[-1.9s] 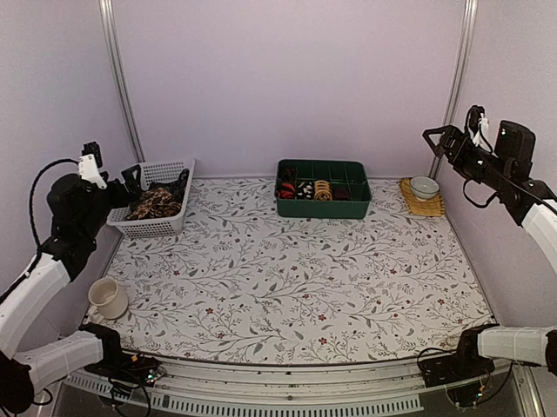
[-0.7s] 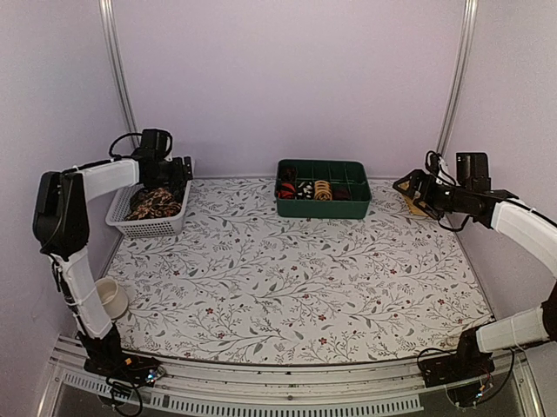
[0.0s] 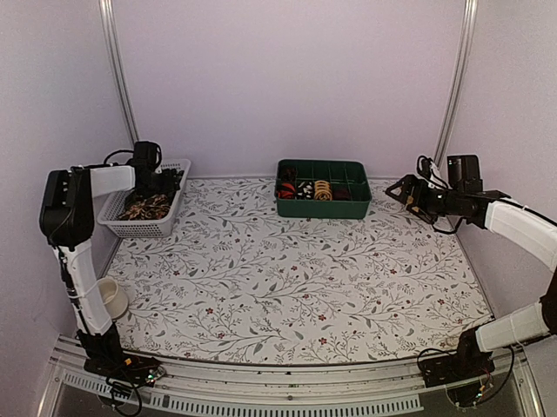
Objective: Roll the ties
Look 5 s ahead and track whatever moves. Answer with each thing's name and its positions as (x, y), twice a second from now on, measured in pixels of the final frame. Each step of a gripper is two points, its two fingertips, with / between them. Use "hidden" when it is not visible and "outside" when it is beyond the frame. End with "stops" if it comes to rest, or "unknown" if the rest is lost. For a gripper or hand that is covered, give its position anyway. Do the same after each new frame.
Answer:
floral patterned tie: (146, 208) (146, 206) (146, 207) (152, 199) (163, 178) (175, 157) (203, 128) (286, 137) (308, 192) (298, 210) (292, 230)
robot's left gripper: (155, 190)/(177, 183) (144, 174)/(169, 166) (143, 201)/(166, 195) (151, 196)/(155, 195) (139, 148)/(140, 147) (175, 113)/(176, 113) (213, 74)/(213, 74) (298, 83)/(298, 83) (313, 137)/(313, 138) (305, 164)/(305, 164) (300, 187)/(300, 187)
robot's right gripper: (387, 191)/(407, 207) (384, 194)/(405, 209) (383, 195)/(404, 210) (382, 196)/(403, 211) (379, 197)/(400, 212) (367, 199)/(387, 212) (360, 197)/(379, 209) (357, 200)/(373, 210) (367, 186)/(375, 184) (346, 210)/(359, 187) (304, 226)/(331, 189)

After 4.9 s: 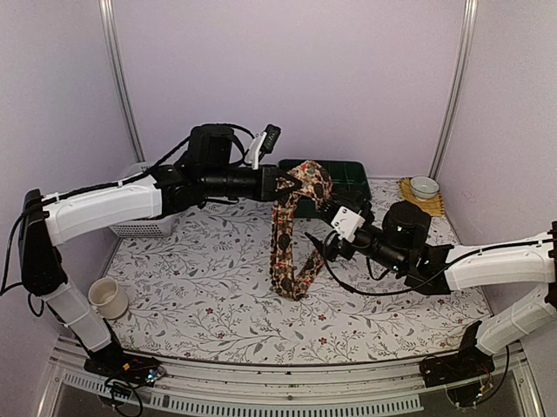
floral patterned tie: (292, 230) (292, 231) (293, 246) (296, 249) (306, 232) (320, 214) (329, 207) (296, 234) (287, 274) (303, 266) (305, 262)
robot's left gripper: (300, 185)/(300, 185) (301, 189)/(301, 189) (275, 188)/(296, 189) (245, 223)/(263, 245) (276, 246)/(282, 276) (303, 265)/(303, 284) (306, 276)/(306, 277) (260, 214)/(260, 215) (245, 280)/(245, 281) (255, 253)/(266, 264) (237, 245)/(253, 263)
robot's right gripper: (307, 231)/(331, 193) (312, 195)/(333, 177) (321, 180)/(322, 179) (311, 162)/(313, 161) (334, 142)/(336, 141) (350, 130)/(351, 129) (369, 125)/(371, 124) (369, 182)/(371, 181) (378, 255)/(379, 254) (399, 261)/(411, 255) (401, 247)/(414, 242)

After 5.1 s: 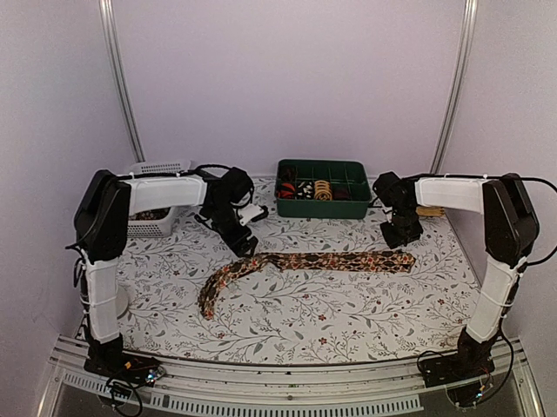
robot's left gripper: (232, 237)/(250, 256) (218, 229)/(245, 247) (191, 280)/(226, 293) (186, 298)/(218, 308) (205, 307)/(208, 308) (222, 279)/(223, 280) (195, 276)/(197, 276) (181, 268)/(193, 271) (166, 260)/(183, 269) (165, 231)/(193, 235) (164, 238)/(194, 235)
robot's right gripper: (393, 245)/(407, 241) (367, 260)/(380, 257) (361, 255)/(374, 254) (359, 253)/(372, 252) (359, 253)/(372, 252) (367, 252)/(381, 252) (371, 255)/(385, 254) (369, 255)/(385, 254) (368, 255)/(385, 254) (356, 255)/(373, 256) (361, 253)/(378, 258)

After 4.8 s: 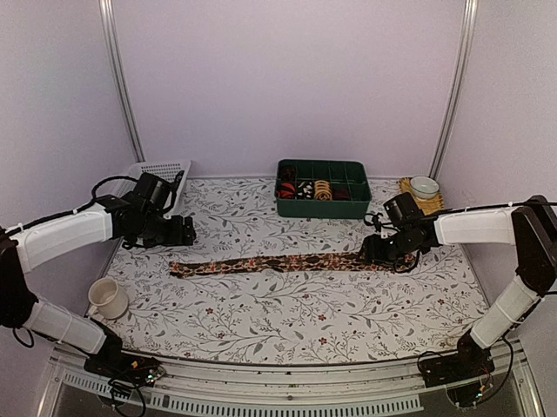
robot's left gripper: (166, 239)/(195, 236) (156, 239)/(184, 231) (159, 247)/(183, 237) (165, 255)/(184, 247) (166, 270)/(182, 262) (173, 270)/(174, 270) (172, 265)/(172, 264) (169, 264)/(170, 264) stops
robot's right gripper: (357, 258)/(375, 261) (383, 241)/(399, 250) (399, 250)/(413, 261) (397, 245)/(409, 256) (381, 240)/(395, 249) (369, 244)/(384, 253) (348, 260)/(366, 265) (347, 260)/(366, 265) (348, 258)/(365, 265) (346, 253)/(363, 261) (354, 253)/(372, 261)

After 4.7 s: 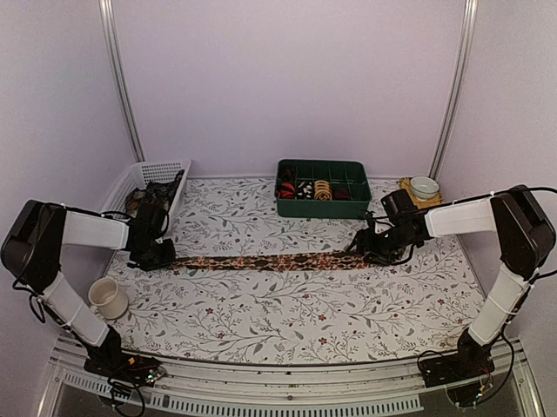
floral patterned tie: (292, 262) (297, 262) (303, 262) (309, 262) (313, 262) (313, 262) (313, 262) (313, 262) (314, 262) (318, 262) (321, 262)
robot's left gripper: (167, 263)/(167, 263) (170, 261)/(170, 261) (186, 259)/(187, 259) (190, 257)/(191, 257) (179, 254)/(197, 255) (175, 260)/(194, 254) (182, 255)/(193, 250) (188, 255)/(189, 255) (194, 259)/(195, 259) (203, 262)/(204, 261) (206, 261)/(207, 261)
robot's right gripper: (347, 252)/(364, 260) (360, 250)/(378, 259) (384, 246)/(401, 258) (390, 247)/(409, 258) (355, 226)/(375, 235) (343, 228)/(363, 236) (292, 225)/(311, 230) (241, 224)/(255, 234) (242, 237)/(257, 250) (252, 254)/(267, 264) (250, 253)/(263, 265)

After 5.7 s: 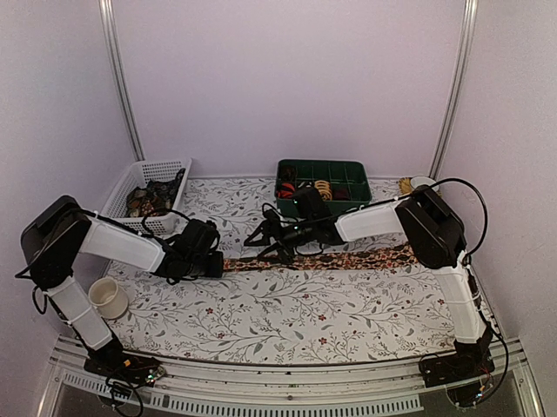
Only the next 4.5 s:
robot's left gripper: (216, 264)/(218, 264) (212, 258)/(221, 259) (203, 255)/(213, 255) (192, 262)/(200, 258) (200, 257)/(209, 252) (208, 264)/(217, 260) (221, 262)/(231, 258) (223, 262)/(232, 258) (222, 261)/(231, 257) (223, 257)/(232, 254)
robot's right gripper: (246, 244)/(258, 258) (243, 239)/(256, 252) (231, 214)/(243, 228) (219, 231)/(227, 243) (235, 248)/(244, 261) (250, 249)/(259, 262) (256, 249)/(267, 263) (249, 248)/(263, 259) (237, 238)/(251, 249) (234, 248)/(247, 258)

